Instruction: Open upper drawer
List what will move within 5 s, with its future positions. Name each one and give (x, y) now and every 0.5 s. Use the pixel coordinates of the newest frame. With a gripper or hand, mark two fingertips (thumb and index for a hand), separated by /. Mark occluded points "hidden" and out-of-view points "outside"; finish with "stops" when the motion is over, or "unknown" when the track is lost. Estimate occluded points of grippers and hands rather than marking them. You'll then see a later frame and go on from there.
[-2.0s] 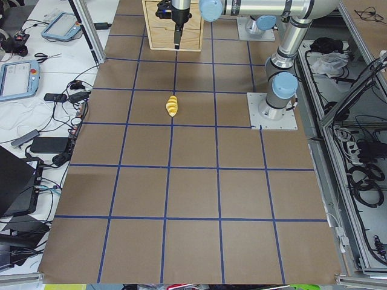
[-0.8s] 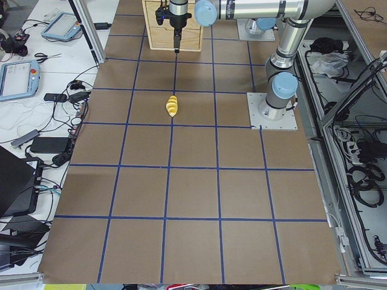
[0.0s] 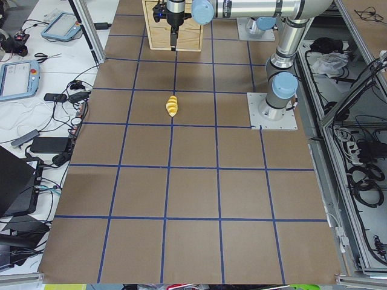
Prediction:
black robot gripper: (174, 51)/(174, 47) (174, 42)/(173, 38) (174, 33)/(173, 30) (174, 28)/(172, 25) (174, 30)/(173, 26) (175, 31)/(173, 28) (175, 32)/(173, 29) (174, 33)/(173, 30) (174, 34)/(173, 30) stops
human hand: outside outside outside (319, 59)/(316, 62) (340, 140)/(341, 144) (362, 222)/(365, 227) outside outside outside outside outside

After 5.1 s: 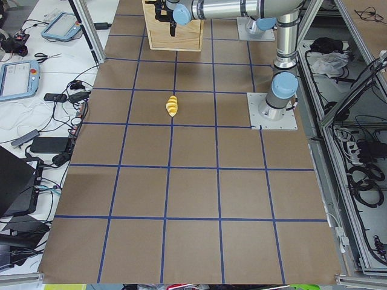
wooden drawer with black handle: (174, 13) (173, 14) (173, 16) (173, 17) (173, 19) (173, 20) stops
black robot gripper: (173, 36)/(172, 33) (172, 38)/(171, 35) (172, 40)/(171, 37) (172, 42)/(170, 39) (171, 43)/(170, 40) (170, 45)/(169, 42) (170, 47)/(169, 43) (171, 47)/(170, 43) (171, 47)/(170, 43) (175, 45)/(174, 41) (180, 43)/(179, 39)

